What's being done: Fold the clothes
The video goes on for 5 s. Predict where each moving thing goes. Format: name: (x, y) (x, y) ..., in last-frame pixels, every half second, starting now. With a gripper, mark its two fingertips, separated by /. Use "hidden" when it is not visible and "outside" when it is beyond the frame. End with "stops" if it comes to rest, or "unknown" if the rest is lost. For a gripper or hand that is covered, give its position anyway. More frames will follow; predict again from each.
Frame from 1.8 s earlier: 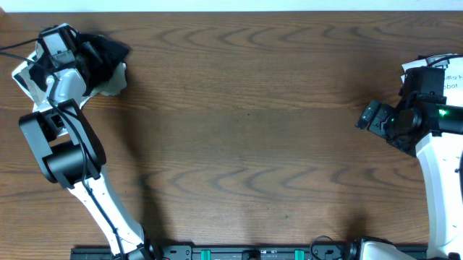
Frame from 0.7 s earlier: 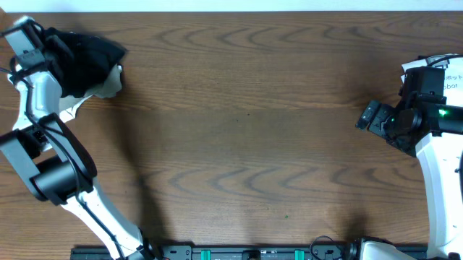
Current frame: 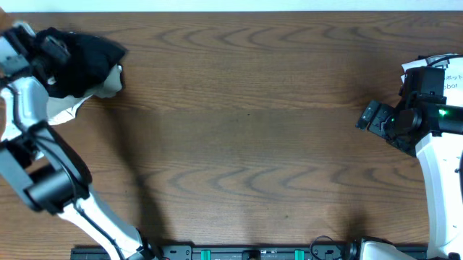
robot's left gripper: (49, 52)/(63, 41) (70, 62)/(71, 60) (89, 92)/(89, 91) (69, 70)/(70, 70) (29, 38)/(37, 31) (53, 72)/(62, 64) (33, 48)/(50, 32) (33, 3)/outside (98, 102)/(133, 114) (153, 187)/(206, 215) (162, 198)/(212, 225)

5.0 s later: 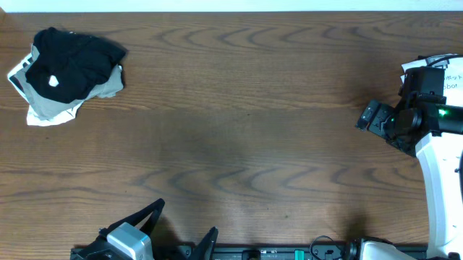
robot's left gripper: (162, 198)/(212, 225) (162, 205)/(211, 235) (120, 175)/(170, 203) (119, 135)/(161, 145) (116, 139)/(158, 138) (107, 141)/(145, 134) (109, 147)/(147, 139) (112, 150)/(149, 143) stops
robot's right gripper: (365, 121)/(401, 141) (365, 121)/(401, 141) (365, 121)/(401, 141) (365, 121)/(401, 141) (365, 121)/(401, 141) (365, 121)/(401, 141) (365, 121)/(401, 141) (365, 121)/(401, 141) (365, 121)/(401, 141) (365, 121)/(401, 141) (388, 117)/(428, 140)

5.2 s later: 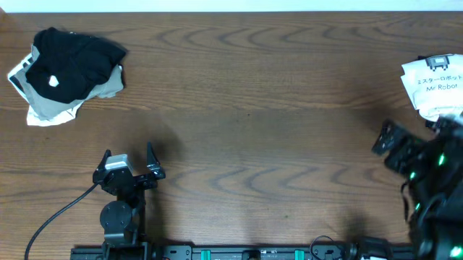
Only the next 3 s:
robot's right gripper: (387, 124)/(427, 143) (356, 136)/(392, 141) (354, 136)/(391, 138) (345, 141)/(381, 144) stops

